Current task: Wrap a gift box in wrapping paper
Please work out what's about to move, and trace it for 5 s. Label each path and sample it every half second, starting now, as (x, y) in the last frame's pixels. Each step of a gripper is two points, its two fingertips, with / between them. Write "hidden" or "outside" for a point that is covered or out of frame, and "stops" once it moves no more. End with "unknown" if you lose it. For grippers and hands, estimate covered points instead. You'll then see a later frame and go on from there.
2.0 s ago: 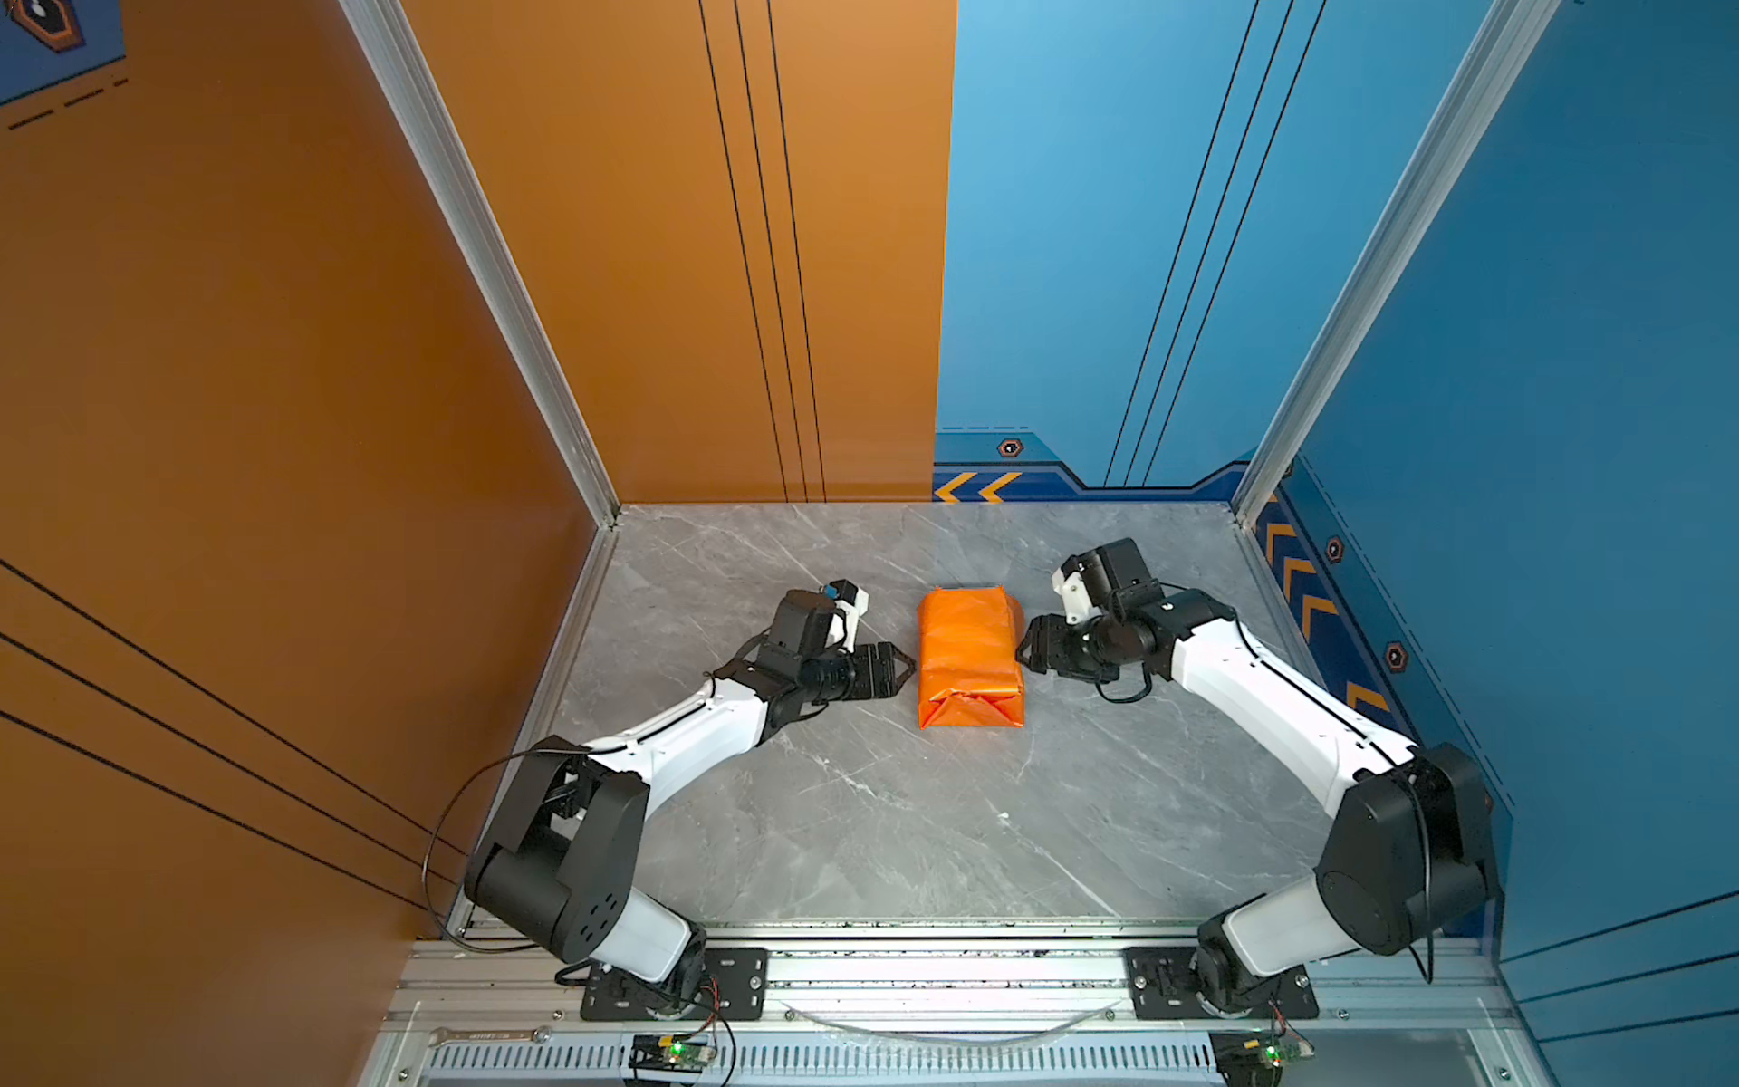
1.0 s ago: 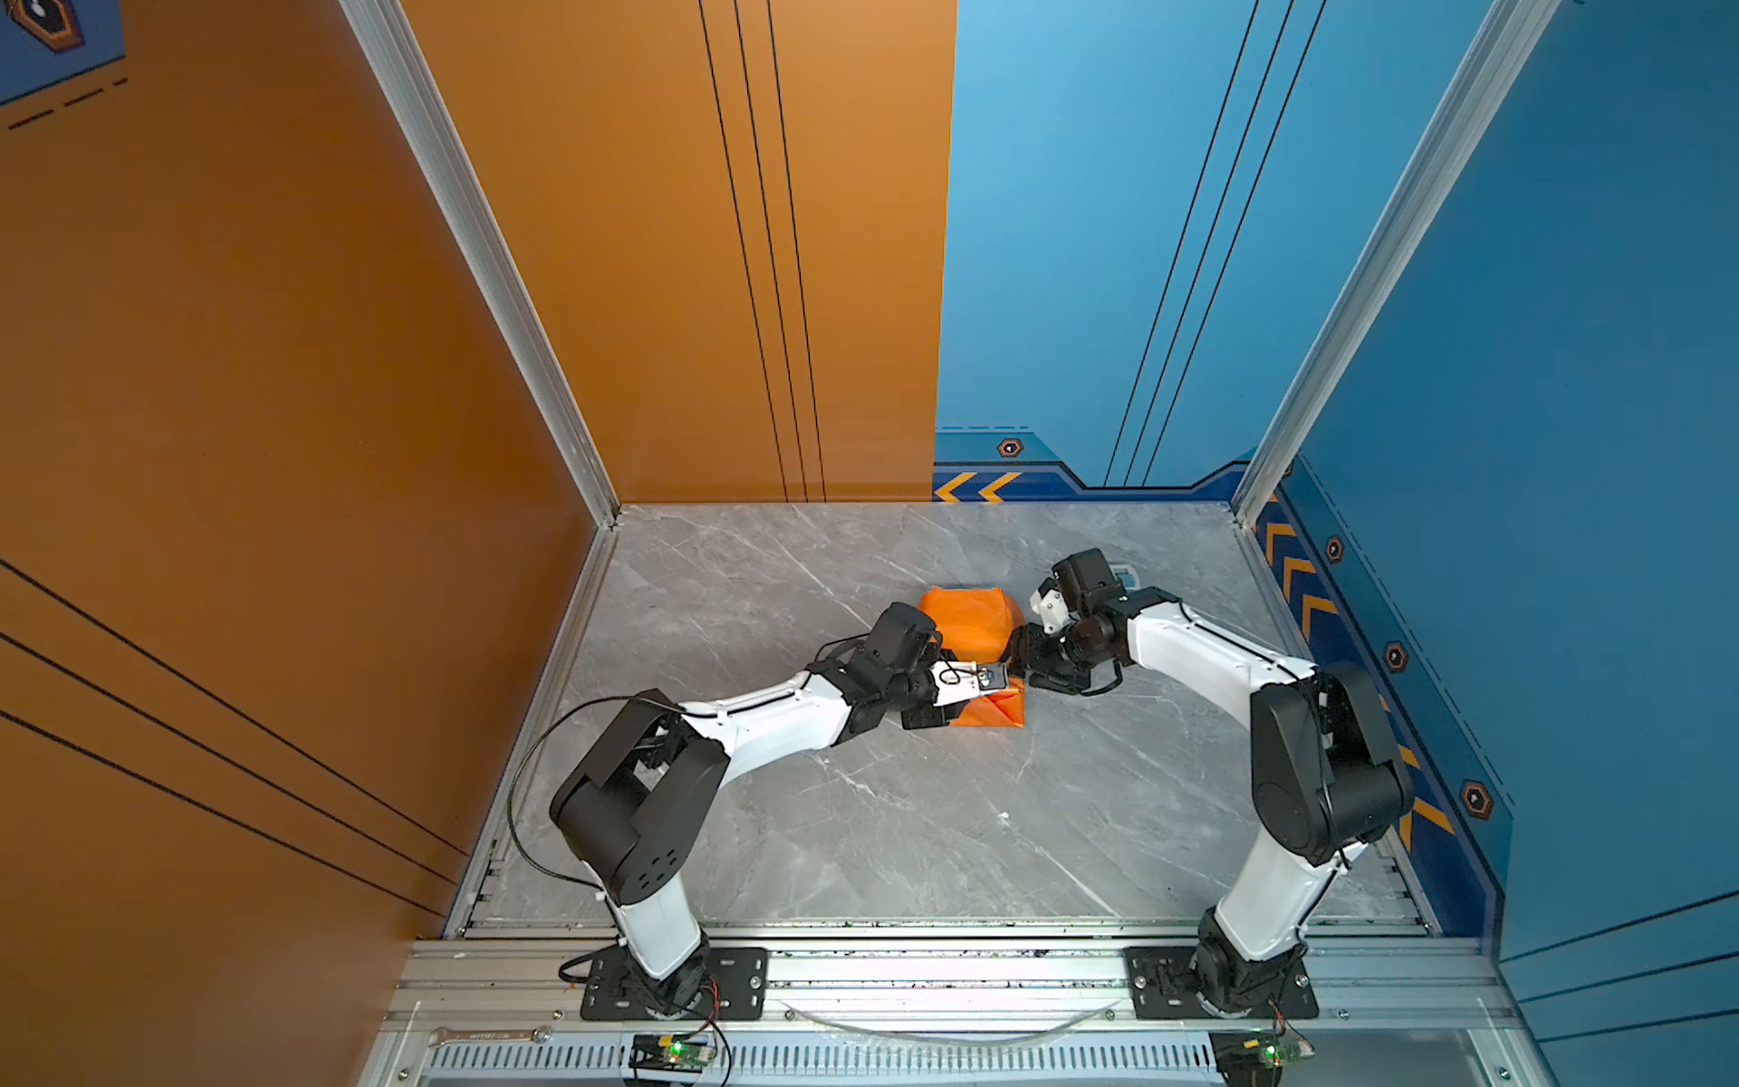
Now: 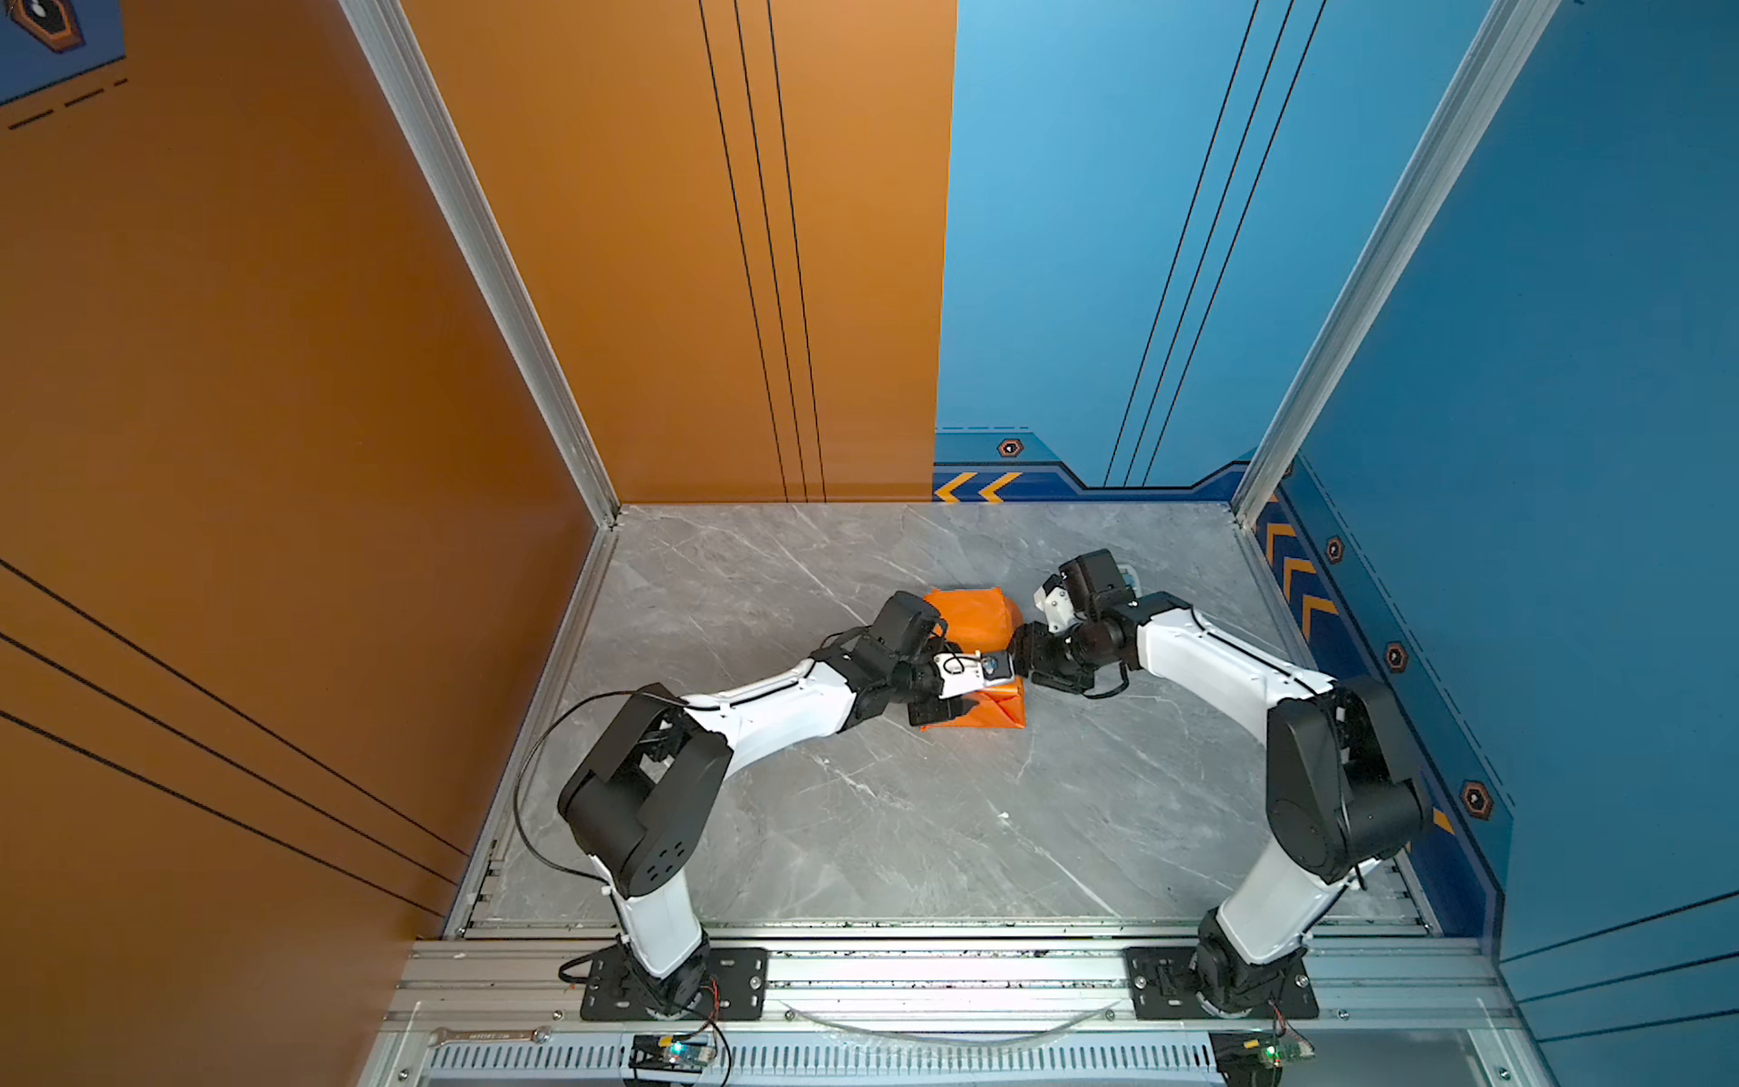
gift box in orange wrapping paper: (973, 658) (970, 658) (968, 658) (965, 658) (966, 653) (968, 661) (970, 696) stops
robot's left gripper: (969, 667)/(973, 699) (862, 594)/(908, 607) (904, 665)/(943, 653) (919, 667)/(954, 656) (925, 659)/(953, 653) (926, 661)/(957, 672) (922, 708)/(956, 738) (896, 694)/(943, 728) (922, 716)/(948, 737) (908, 710)/(947, 740) (915, 661)/(957, 692)
robot's right gripper: (999, 665)/(1033, 677) (1003, 649)/(1037, 663) (993, 658)/(1026, 673) (980, 655)/(1014, 672) (982, 652)/(1004, 660) (988, 667)/(1012, 662) (993, 720)/(1016, 706) (1020, 724)/(1060, 708) (1000, 736)/(1028, 721) (1019, 734)/(1060, 713) (1004, 737)/(1043, 713)

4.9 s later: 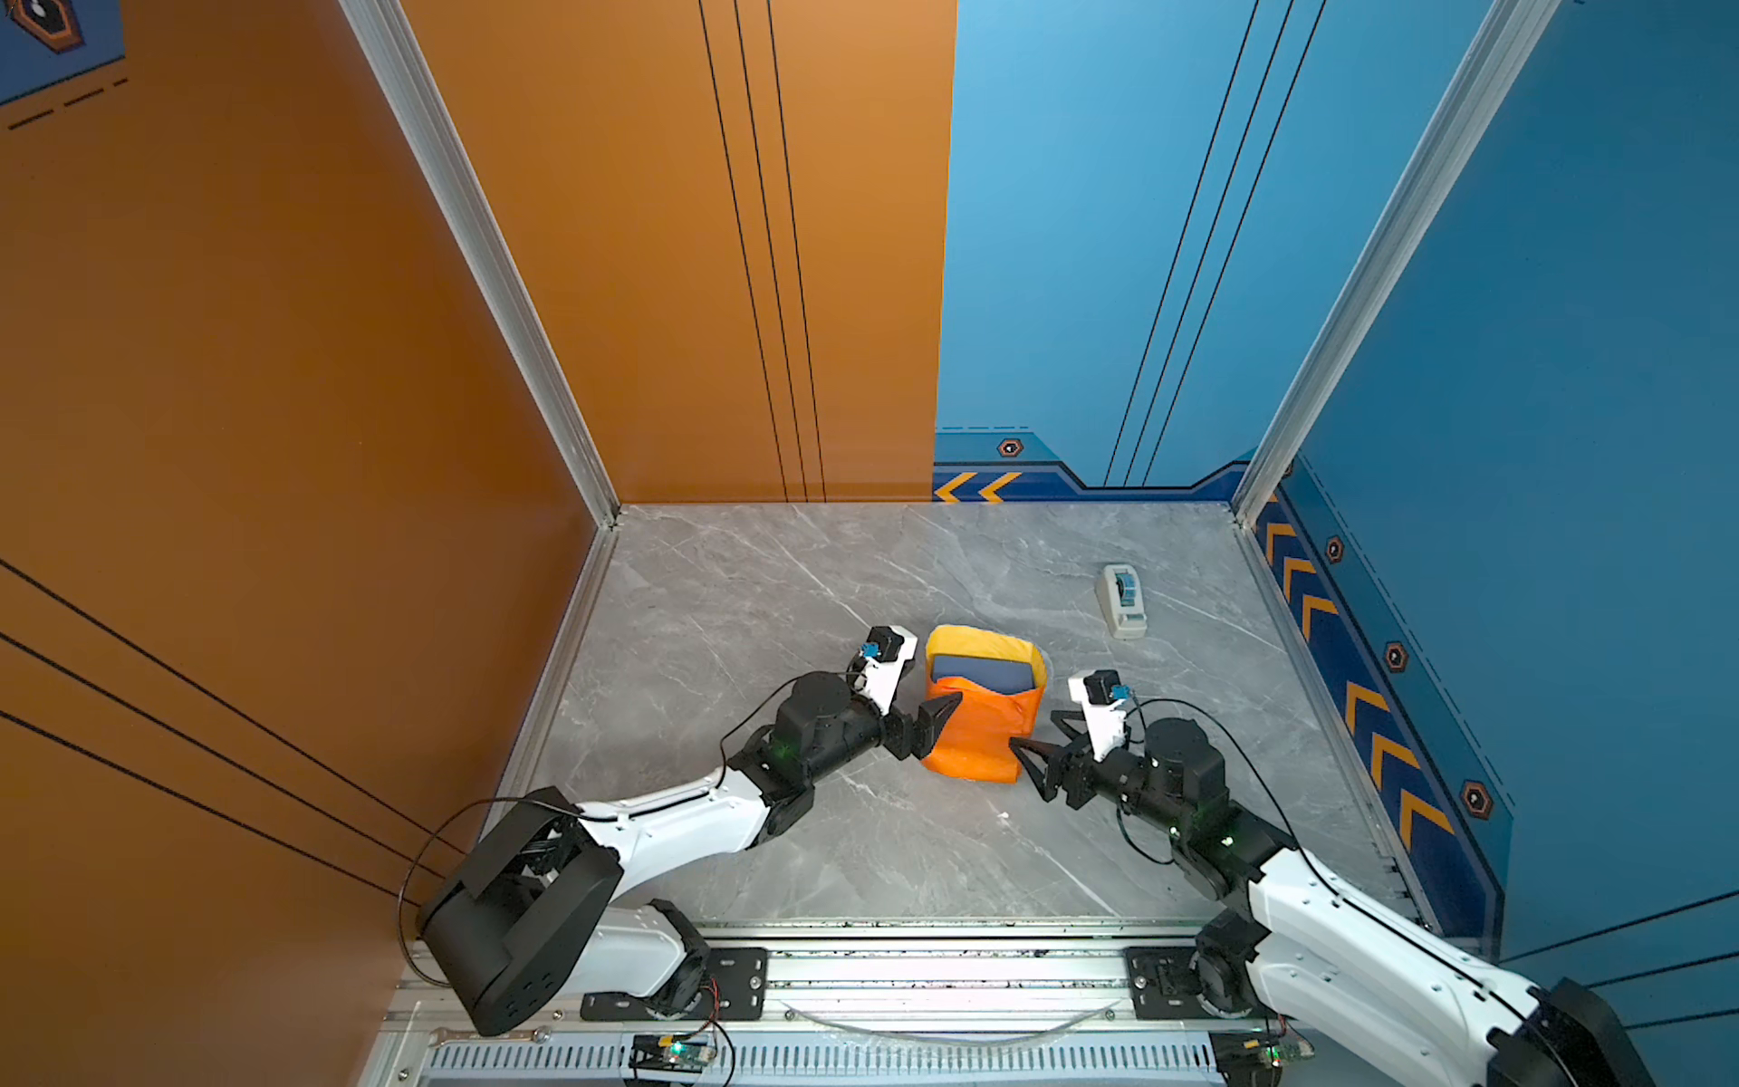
robot's left gripper: (915, 663)/(958, 695) (919, 664)/(954, 684) (921, 662)/(960, 688) (926, 656)/(963, 677) (930, 661)/(957, 673) (922, 679)/(950, 691) (925, 675)/(954, 684) (934, 679)/(950, 683) (915, 677)/(954, 697) (959, 653)/(972, 718) (995, 700)/(989, 742)
robot's right gripper: (1011, 742)/(1050, 717) (991, 705)/(1030, 684) (1011, 685)/(1057, 672) (998, 695)/(1039, 688) (998, 682)/(1041, 679) (991, 686)/(1030, 687) (993, 688)/(1027, 688) (1011, 708)/(1058, 703) (1017, 706)/(1061, 708) (1062, 685)/(1097, 689) (1075, 710)/(1110, 718)

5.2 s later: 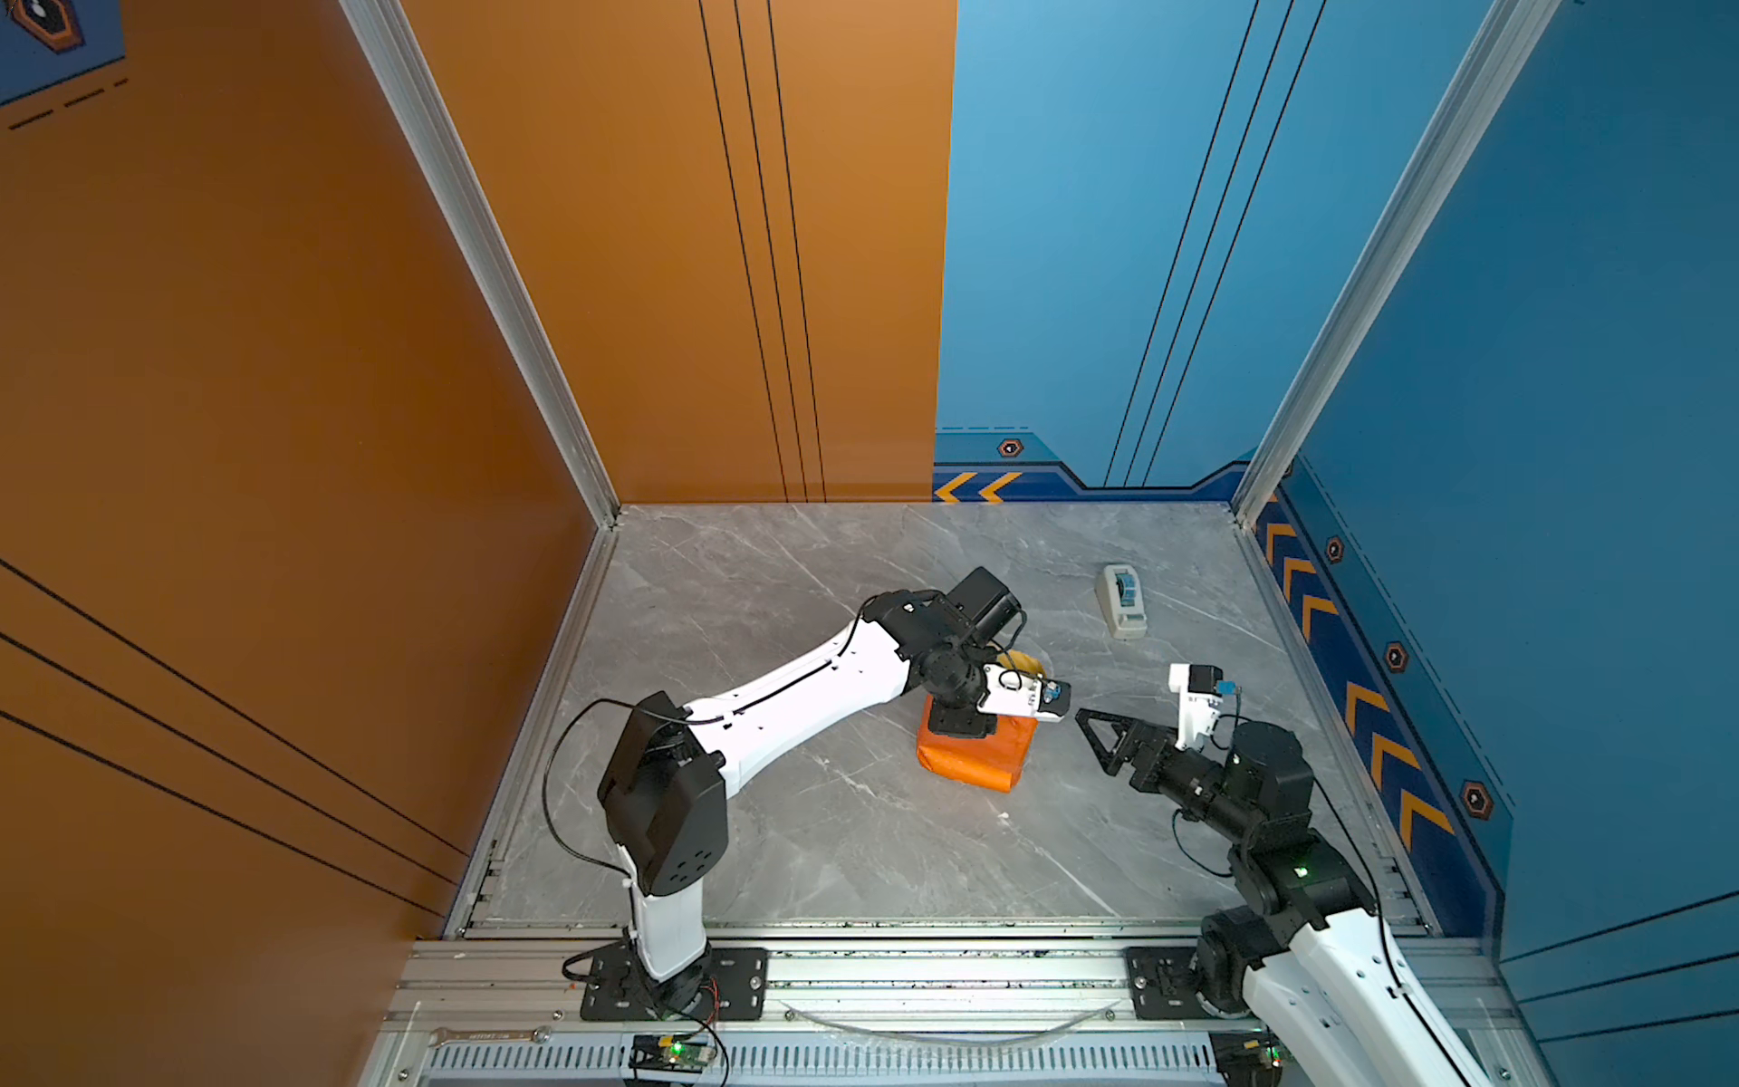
gift box in orange wrapping paper: (981, 717) (981, 739) (969, 735) (958, 731) (951, 726) stops
robot's left gripper: (994, 705)/(990, 730) (998, 708)/(998, 708) (984, 658)/(984, 658) (986, 738)/(986, 739) (975, 674)/(989, 729) (870, 706)/(919, 753) (899, 698)/(941, 726) (889, 705)/(910, 713) stops
robot's right gripper: (1078, 714)/(1112, 723) (1072, 716)/(1106, 729) (1058, 738)/(1097, 741) (1050, 740)/(1090, 750) (1026, 740)/(1073, 713) (979, 720)/(1014, 684) (972, 710)/(993, 689) (969, 709)/(999, 687) (991, 706)/(1010, 695) (990, 689)/(995, 687) (1013, 694)/(1014, 694)

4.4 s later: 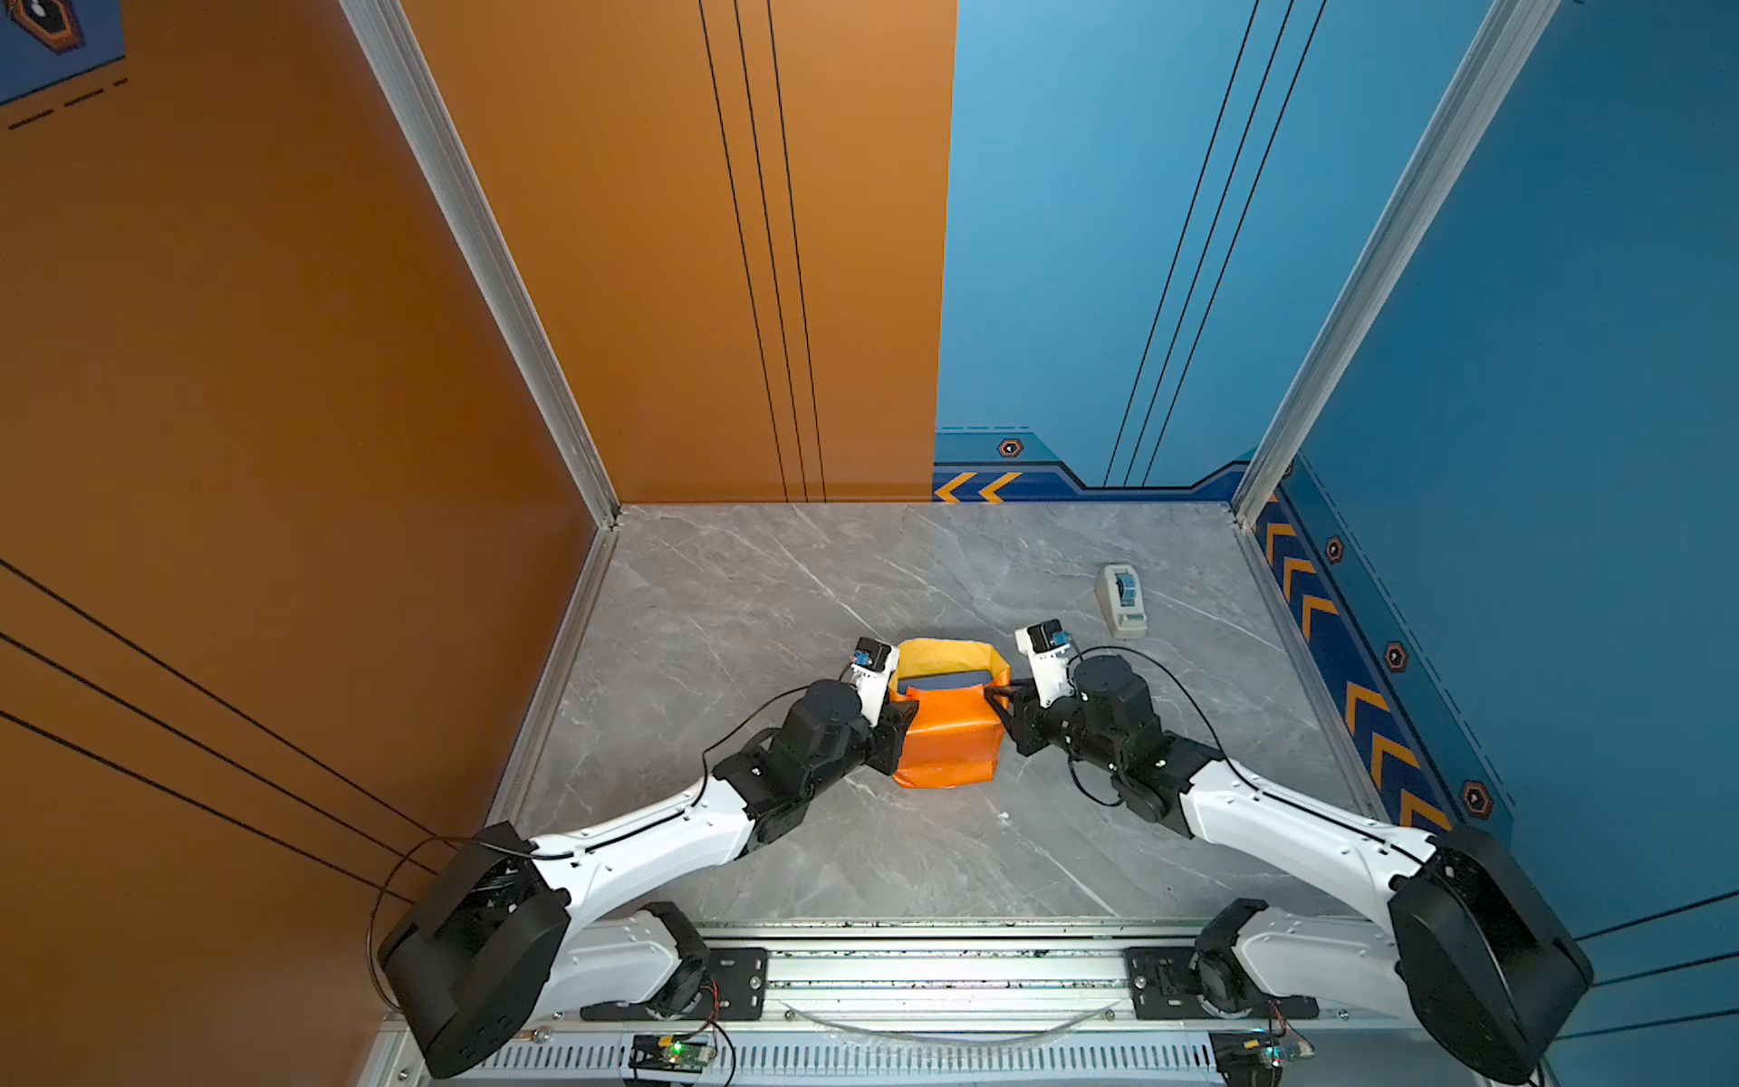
robot's left gripper: (895, 696)/(915, 705) (896, 695)/(916, 704) (897, 694)/(917, 704) (896, 694)/(916, 704) (895, 693)/(915, 703) (895, 693)/(916, 704) (893, 690)/(917, 702) (848, 702)/(897, 722) (863, 696)/(898, 706) (895, 690)/(896, 690) (835, 663)/(872, 669)
robot's right gripper: (987, 693)/(1000, 687) (1000, 697)/(1016, 692) (1056, 678)/(1072, 678) (1011, 696)/(1028, 697) (999, 691)/(1021, 690) (988, 697)/(1011, 696) (974, 692)/(998, 693) stops

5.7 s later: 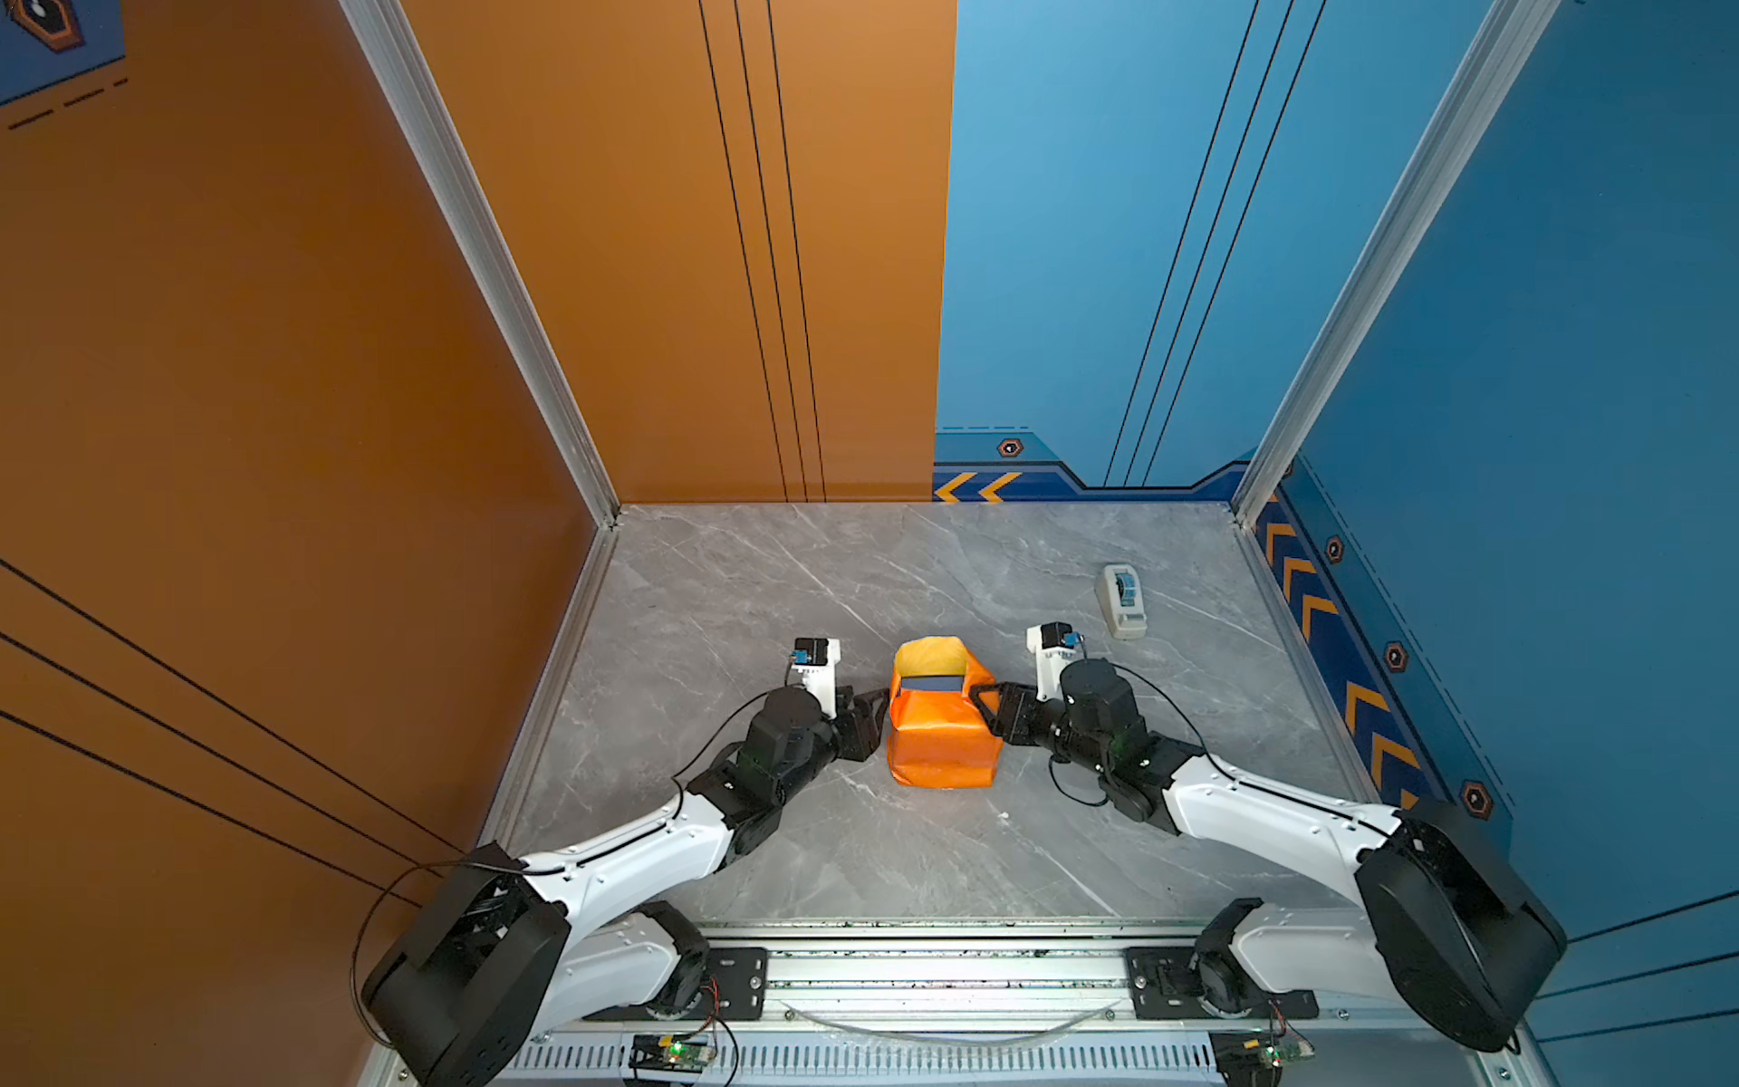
robot's left gripper: (854, 691)/(887, 694) (874, 687)/(905, 691) (891, 677)/(914, 683) (911, 673)/(921, 678) (925, 679)/(927, 680) (891, 680)/(915, 690) (826, 661)/(861, 664) (866, 672)/(896, 676) (894, 673)/(917, 676) (927, 669)/(928, 669) (931, 681)/(932, 682)

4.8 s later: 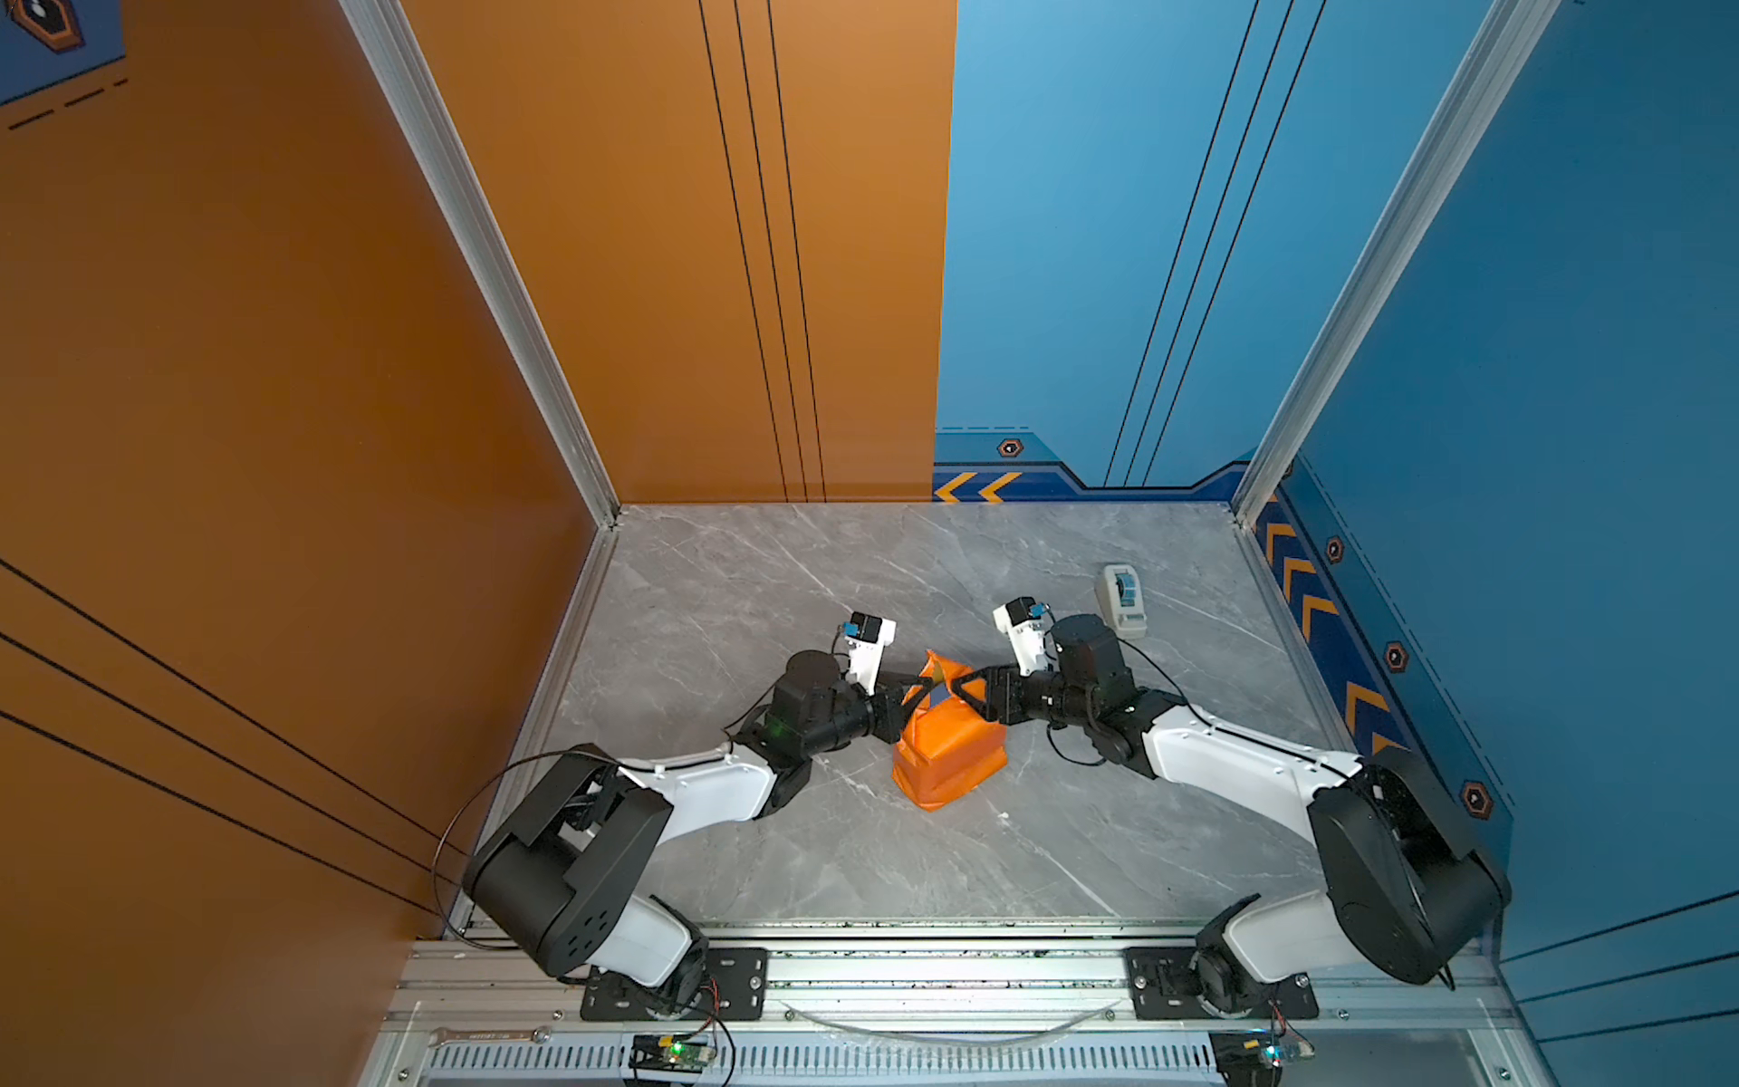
robot's left gripper: (930, 682)/(932, 683) (926, 683)/(927, 683) (931, 702)/(931, 702) (905, 681)/(928, 696) (841, 656)/(874, 663) (857, 692)/(890, 700) (877, 701)/(906, 737) (920, 716)/(912, 772) (937, 742)/(918, 783) (933, 752)/(933, 753) (939, 737)/(932, 750)
robot's right gripper: (954, 689)/(977, 685) (953, 689)/(975, 683) (976, 703)/(1016, 706) (992, 700)/(1033, 716) (1019, 684)/(1057, 704) (996, 708)/(1036, 719) (1004, 703)/(1046, 705) (976, 726)/(1020, 726) stops

